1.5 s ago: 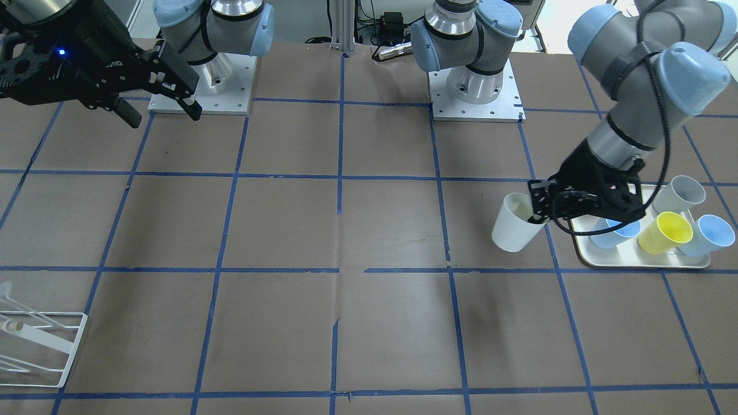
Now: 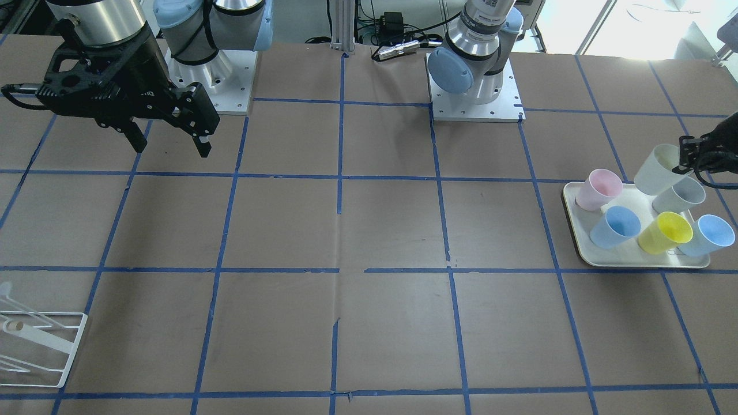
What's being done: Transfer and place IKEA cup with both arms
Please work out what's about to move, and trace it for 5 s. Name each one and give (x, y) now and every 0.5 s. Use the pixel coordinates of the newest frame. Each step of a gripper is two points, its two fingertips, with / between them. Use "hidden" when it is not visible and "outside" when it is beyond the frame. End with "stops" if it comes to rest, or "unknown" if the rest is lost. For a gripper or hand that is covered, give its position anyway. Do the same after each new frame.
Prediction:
white plastic cup: (658, 169) (662, 174) (658, 181) (653, 188) (641, 196) (634, 200) (632, 200) (630, 200) (637, 206) (642, 209) (643, 210)
robot's left gripper: (679, 175)/(677, 174) (681, 179)/(679, 179) (674, 184)/(673, 183) (672, 190)/(670, 190) (666, 192)/(658, 189) (684, 195)/(651, 183) (688, 194)/(655, 182) (699, 188)/(664, 177) (708, 182)/(666, 170) (649, 178)/(598, 171) (562, 162)/(509, 160)

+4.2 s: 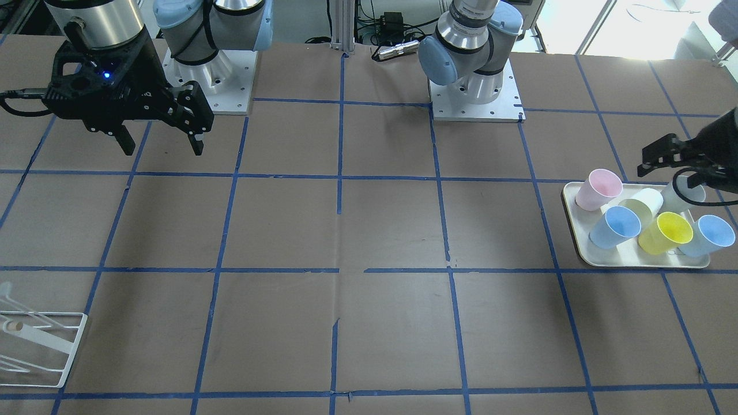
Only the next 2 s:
robot's left gripper: (692, 182)/(646, 172) (615, 172)/(562, 168) (539, 154)/(484, 153) (545, 144)/(490, 144) (545, 144)/(489, 143)

